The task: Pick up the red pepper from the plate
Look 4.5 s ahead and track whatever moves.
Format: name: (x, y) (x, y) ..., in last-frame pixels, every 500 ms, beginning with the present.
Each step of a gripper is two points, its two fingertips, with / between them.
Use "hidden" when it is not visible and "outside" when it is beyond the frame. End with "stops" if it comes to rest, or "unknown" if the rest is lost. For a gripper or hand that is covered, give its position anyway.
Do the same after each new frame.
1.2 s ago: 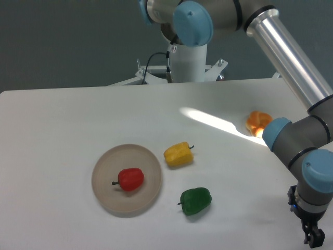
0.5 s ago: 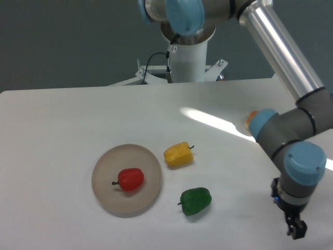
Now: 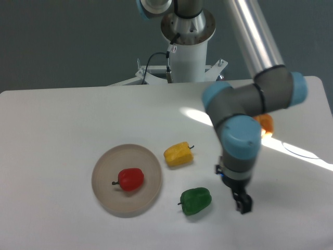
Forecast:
red pepper: (130, 179) (130, 179) (130, 179) (130, 179) (130, 179) (130, 179) (130, 179) (133, 179) (153, 174) (197, 164)
robot gripper: (246, 212)/(238, 201) (191, 194)/(183, 181) (157, 188)/(147, 173) (145, 189)/(135, 174) (139, 191)/(130, 175) (139, 193)/(129, 176) (138, 191)/(130, 177) (141, 190)/(132, 177) (162, 185)/(153, 172) (208, 177)/(200, 164)

